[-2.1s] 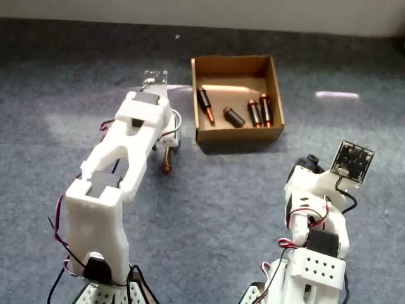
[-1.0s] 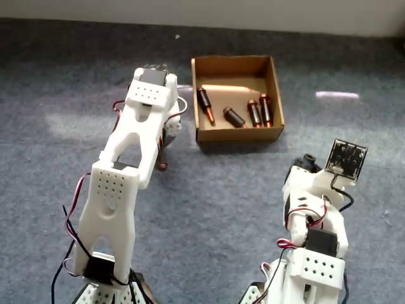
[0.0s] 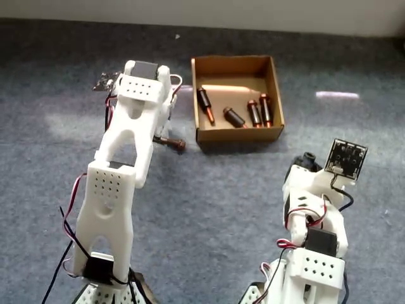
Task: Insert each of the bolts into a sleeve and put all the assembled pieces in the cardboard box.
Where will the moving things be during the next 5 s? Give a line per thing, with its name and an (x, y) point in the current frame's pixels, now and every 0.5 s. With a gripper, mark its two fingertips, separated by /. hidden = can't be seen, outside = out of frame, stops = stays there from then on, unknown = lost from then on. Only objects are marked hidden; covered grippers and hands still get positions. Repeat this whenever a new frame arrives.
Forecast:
copper bolt: (166, 142) (166, 142) (166, 142) (166, 142) (166, 142) (166, 142) (166, 142) (166, 143) (168, 144) (175, 144) (190, 138)
black sleeve: (308, 162) (308, 162) (308, 162) (307, 162) (307, 162) (307, 162) (307, 162) (307, 162) (307, 162) (302, 161) (282, 159)
left gripper: (152, 141)/(157, 134) (146, 139)/(157, 130) (142, 136)/(173, 131) (135, 127)/(171, 140) (142, 123)/(157, 145) (155, 125)/(157, 146) (163, 129)/(159, 149) (166, 134)/(160, 150) (171, 140)/(170, 148) (177, 138)/(182, 146) (191, 132)/(199, 139)
right gripper: (298, 158)/(315, 164) (298, 158)/(315, 164) (298, 158)/(315, 164) (298, 158)/(315, 164) (297, 158)/(315, 164) (297, 158)/(315, 164) (297, 158)/(315, 164) (297, 158)/(315, 164) (297, 158)/(315, 164) (293, 158)/(310, 163) (272, 157)/(290, 159)

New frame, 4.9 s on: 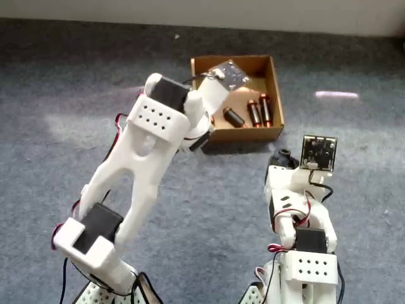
copper bolt: (187, 141) (202, 129) (197, 113) (180, 103) (185, 111) (185, 114) (189, 118) (194, 123) (205, 139) (220, 141) (235, 143)
black sleeve: (283, 159) (277, 159) (252, 158) (219, 153) (205, 147) (206, 146) (207, 146) (207, 146) (215, 146) (226, 145) (237, 144)
left gripper: (189, 135)/(196, 141) (202, 122)/(212, 128) (195, 106)/(208, 108) (177, 98)/(191, 97) (181, 107)/(195, 107) (181, 109)/(195, 109) (185, 113)/(199, 113) (189, 118)/(204, 118) (194, 130)/(209, 131) (180, 124)/(197, 125) (165, 117)/(184, 119)
right gripper: (273, 156)/(291, 159) (268, 157)/(286, 159) (243, 157)/(260, 156) (210, 154)/(226, 147) (197, 151)/(211, 139) (198, 151)/(212, 138) (198, 151)/(212, 138) (199, 151)/(213, 138) (206, 149)/(220, 137) (217, 146)/(233, 136) (229, 143)/(245, 135)

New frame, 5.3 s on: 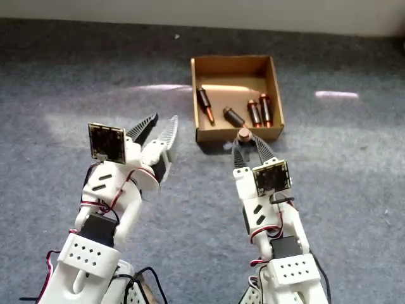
copper bolt: (244, 144) (253, 147) (265, 143) (265, 111) (257, 92) (249, 102) (240, 116) stops
black sleeve: (244, 144) (253, 148) (265, 144) (265, 111) (257, 92) (249, 101) (239, 114) (237, 115) stops
assembled bolt and sleeve: (235, 118) (235, 118) (235, 118) (235, 118) (235, 118) (234, 120) (230, 125) stops
left gripper: (156, 113)/(177, 115) (134, 145)/(138, 146) (134, 158)/(138, 159) (134, 158)/(138, 159) (134, 158)/(138, 159) (134, 158)/(138, 159) (134, 158)/(138, 159) (134, 158)/(138, 159) (134, 158)/(138, 159) (134, 158)/(138, 159) (129, 166)/(134, 167)
right gripper: (235, 141)/(252, 135) (246, 146)/(263, 142) (256, 144)/(273, 142) (257, 112)/(274, 110) (249, 91)/(265, 90) (246, 97)/(264, 95) (246, 96)/(271, 94) (249, 126)/(268, 124) (252, 155)/(263, 153) (255, 157)/(259, 156) (254, 180)/(258, 179)

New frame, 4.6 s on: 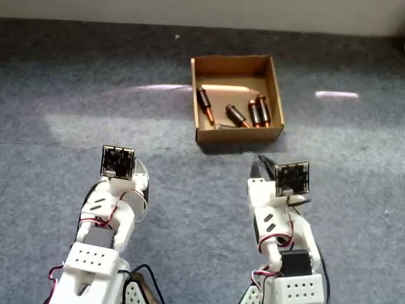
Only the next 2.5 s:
left gripper: (134, 158)/(138, 159) (128, 168)/(133, 169) (123, 178)/(128, 179) stops
right gripper: (255, 156)/(259, 155) (254, 186)/(258, 185) (252, 215)/(258, 214) stops

